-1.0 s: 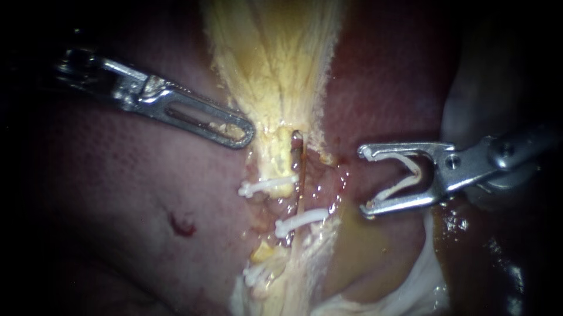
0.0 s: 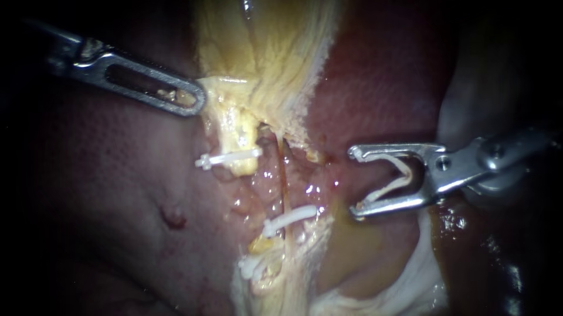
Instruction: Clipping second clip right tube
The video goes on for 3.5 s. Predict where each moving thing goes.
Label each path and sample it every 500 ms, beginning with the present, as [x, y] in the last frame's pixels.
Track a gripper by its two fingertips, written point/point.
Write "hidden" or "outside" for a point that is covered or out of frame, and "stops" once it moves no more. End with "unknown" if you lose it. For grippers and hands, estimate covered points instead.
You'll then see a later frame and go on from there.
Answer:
white surgical clip: [384, 179] [349, 197] [328, 197] [305, 204] [296, 217] [293, 231] [292, 233] [297, 228]
thin reddish tube: [284, 183] [285, 184] [286, 184] [288, 184] [288, 186] [287, 188] [291, 188] [296, 186]
right gripper: [350, 151]/[353, 213] [318, 174]/[318, 230] [301, 176]/[298, 227] [278, 183]/[275, 231] [266, 199]/[270, 249] [260, 213]/[266, 265] [259, 225]/[263, 253] [264, 227]/[265, 239]

